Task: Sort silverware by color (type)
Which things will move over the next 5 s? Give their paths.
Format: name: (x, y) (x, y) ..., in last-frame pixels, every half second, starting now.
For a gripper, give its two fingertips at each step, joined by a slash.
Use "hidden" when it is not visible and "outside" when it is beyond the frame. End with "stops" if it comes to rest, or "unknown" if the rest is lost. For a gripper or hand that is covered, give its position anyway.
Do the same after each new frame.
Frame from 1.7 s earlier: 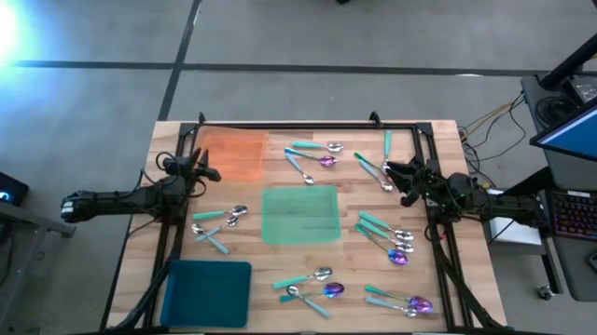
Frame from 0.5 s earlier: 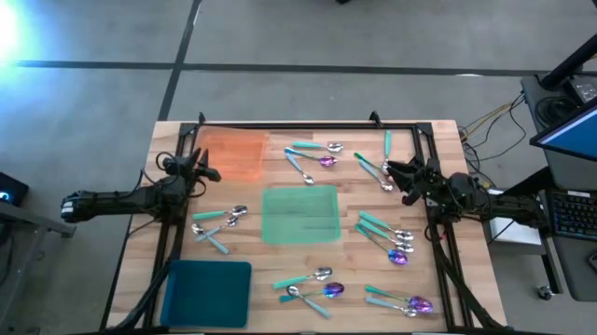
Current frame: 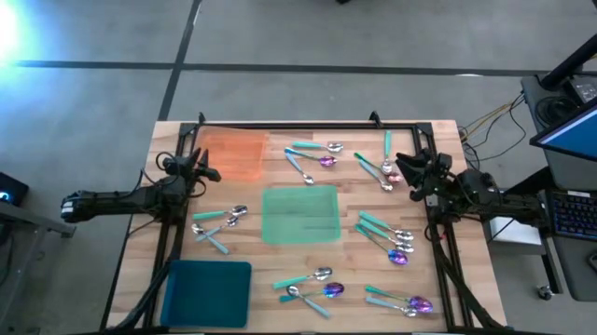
small spoon with light blue handle: (376, 176) (376, 176) (376, 176) (376, 176) (376, 176) (376, 176) (375, 176) (374, 176) (374, 176) (366, 163) (354, 160)
robot's right gripper: (387, 163)/(389, 157) (381, 159)/(383, 152) (378, 149)/(383, 144) (383, 149)/(390, 146) (373, 166)/(379, 164) (369, 172)/(376, 169) (371, 176)/(377, 173) (374, 180)/(376, 178) (372, 175)/(373, 174) (360, 160)/(360, 160) (349, 158)/(349, 158)

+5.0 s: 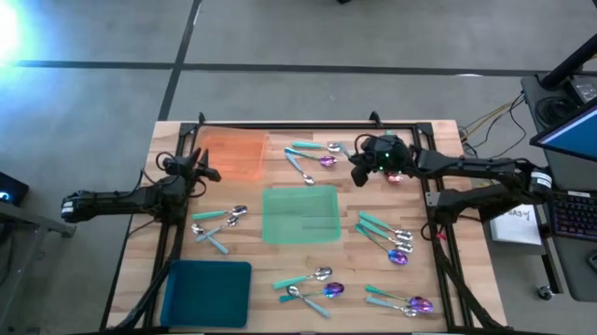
small spoon with light blue handle: (354, 160) (340, 164) (337, 165) (334, 167) (328, 173) (325, 177) (321, 182) (319, 183) (318, 185) stops
robot's left gripper: (201, 149)/(207, 150) (201, 148)/(207, 150) (203, 148)/(208, 150) (232, 160)/(233, 164) (257, 162)/(259, 166) (288, 168)/(289, 174) (303, 171)/(304, 177) (310, 177)/(311, 183) (310, 178)/(310, 184) (317, 186)/(316, 192) (313, 183)/(313, 190)
robot's right gripper: (349, 158)/(349, 158) (337, 165)/(337, 164) (336, 165)/(336, 164) (331, 169)/(331, 168) (324, 175)/(324, 174) (323, 175)/(323, 173) (319, 183)/(319, 182) (316, 185)/(316, 184) (317, 186)/(317, 185) (317, 193)/(317, 191) (317, 193)/(317, 192)

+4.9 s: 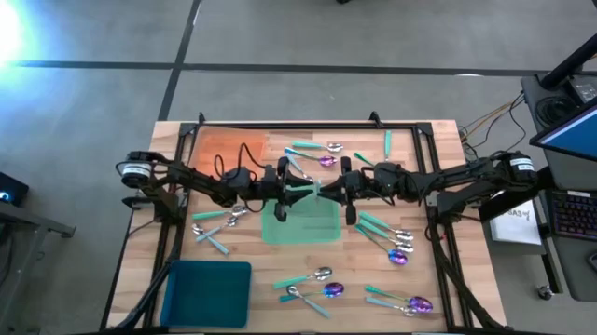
small spoon with light blue handle: (319, 190) (319, 190) (319, 190) (297, 173) (276, 155) (263, 145) hidden (237, 154) hidden hidden hidden
robot's left gripper: (313, 184)/(313, 190) (319, 185)/(319, 191) (321, 187)/(321, 189) (321, 184)/(321, 186) (298, 154)/(298, 155) (247, 132)/(248, 133) (235, 137)/(237, 139) (242, 139)/(246, 142) (264, 140)/(268, 144) (264, 140)/(268, 144) (269, 146)/(272, 149)
robot's right gripper: (317, 193)/(317, 192) (317, 193)/(317, 192) (317, 193)/(317, 192) (318, 191)/(318, 185) (321, 194)/(322, 185) (326, 187)/(329, 179) (339, 176)/(344, 170) (357, 164)/(363, 159) (380, 152)/(387, 150) (386, 158)/(393, 157) (387, 159)/(388, 159)

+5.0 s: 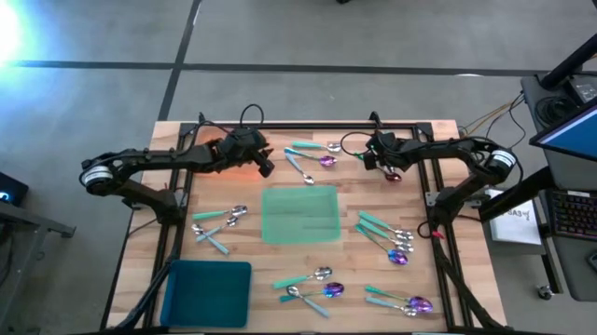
silver spoon with mint green handle: (385, 153) (379, 149) (346, 155) (335, 167) (332, 176) (330, 181) (329, 184) (329, 187) (330, 194) (327, 208) (322, 208)
robot's left gripper: (269, 146)/(272, 149) (285, 151)/(287, 155) (302, 168)/(303, 172) (312, 171)/(313, 176) (315, 169)/(315, 178) (316, 170)/(315, 179) (317, 176)/(316, 181) (317, 177)/(316, 180) (316, 186)/(315, 189) (313, 197)/(312, 200) (309, 200)/(309, 203)
robot's right gripper: (387, 159)/(388, 159) (379, 152)/(380, 151) (344, 159)/(345, 158) (337, 171)/(337, 170) (332, 179)/(332, 179) (331, 185)/(331, 184) (330, 188)/(330, 187) (329, 188)/(330, 183) (344, 185)/(346, 176) (345, 182)/(348, 173) (370, 163)/(375, 158)

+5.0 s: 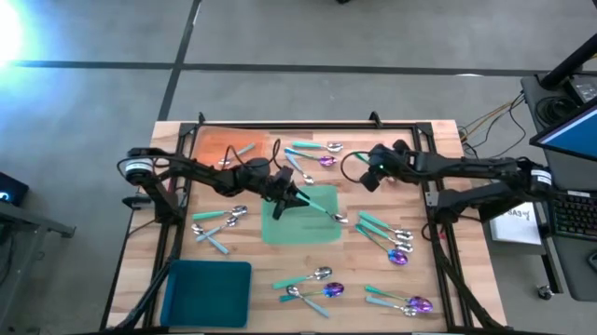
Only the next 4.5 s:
silver spoon with mint green handle: (322, 208) (307, 207) (300, 211) stops
iridescent spoon with green handle: (379, 167) (379, 167) (379, 167) (380, 167) (377, 164) (360, 157) (338, 165) (328, 174) stops
robot's left gripper: (309, 200)/(309, 203) (290, 203)/(290, 206) (287, 197)/(289, 210) (287, 197)/(290, 209) (290, 197)/(294, 208) (308, 188)/(309, 200) (312, 166)/(314, 182) (312, 158)/(314, 175) (312, 160)/(313, 167) (312, 163)/(312, 163)
robot's right gripper: (370, 163)/(375, 158) (373, 169)/(378, 164) (377, 169)/(381, 164) (379, 168)/(384, 164) (380, 168)/(381, 168) (371, 157)/(371, 157) (331, 167)/(332, 167) (326, 176)/(326, 176) stops

